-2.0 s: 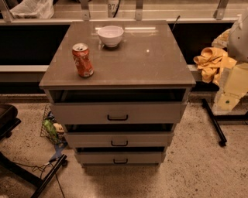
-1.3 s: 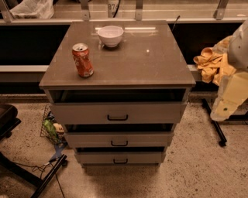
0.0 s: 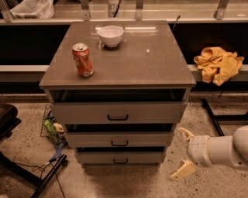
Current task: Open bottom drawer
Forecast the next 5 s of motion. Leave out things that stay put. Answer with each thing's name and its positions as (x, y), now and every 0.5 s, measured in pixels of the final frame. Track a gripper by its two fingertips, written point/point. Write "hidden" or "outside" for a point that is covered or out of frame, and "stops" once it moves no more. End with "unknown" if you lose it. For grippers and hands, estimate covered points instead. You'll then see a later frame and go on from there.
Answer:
robot gripper with yellow fingers: (179, 129)/(170, 178) (174, 133)/(164, 179) (169, 137)/(158, 179) (164, 142)/(152, 181) (158, 148)/(147, 184) (154, 151)/(143, 187) (151, 152)/(140, 187) (148, 153)/(138, 186) (145, 152)/(135, 183) (144, 150)/(134, 180) (145, 148)/(136, 176)

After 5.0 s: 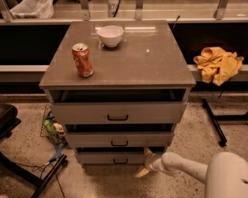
grey drawer with black handle: (120, 157) (120, 157) (120, 157) (120, 158) (120, 159) (120, 161) (120, 162) (120, 163) (120, 165) stops
robot gripper with yellow fingers: (145, 148)/(136, 176) (140, 149)/(132, 173) (137, 150)/(132, 164) (135, 153)/(133, 161) (135, 155)/(133, 163) (135, 159)/(133, 166) (135, 160)/(133, 167) (135, 164)/(134, 171) (137, 167)/(136, 174) (139, 171)/(138, 175) (142, 182)/(141, 186)

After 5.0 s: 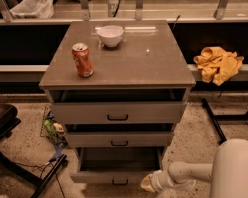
robot gripper with yellow fingers: (142, 182)/(141, 186) (140, 181)/(140, 184) (139, 179)/(138, 183) (138, 167)/(138, 170) (138, 161)/(137, 165) (137, 161)/(136, 165) (136, 158)/(135, 161) (137, 160)/(136, 163) (139, 165)/(138, 168) (141, 171)/(140, 174) (141, 172)/(140, 175)

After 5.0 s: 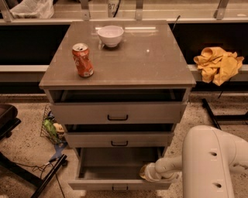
grey drawer with black handle: (120, 170) (120, 170) (120, 171) (120, 172) (120, 174) (120, 174) stops
robot gripper with yellow fingers: (141, 172)/(140, 175) (139, 164)/(138, 168) (139, 166)/(138, 169) (140, 172)/(138, 175) (140, 178)/(139, 181) (141, 183)/(140, 186) (141, 188)/(140, 191) (141, 184)/(140, 188) (143, 183)/(142, 187) (144, 184)/(143, 187) (145, 189)/(144, 193)

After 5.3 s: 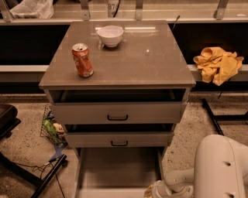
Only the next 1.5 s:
robot gripper with yellow fingers: (145, 193)/(144, 196) (145, 193)/(144, 196) (145, 194)/(144, 196) (149, 182)/(146, 196)

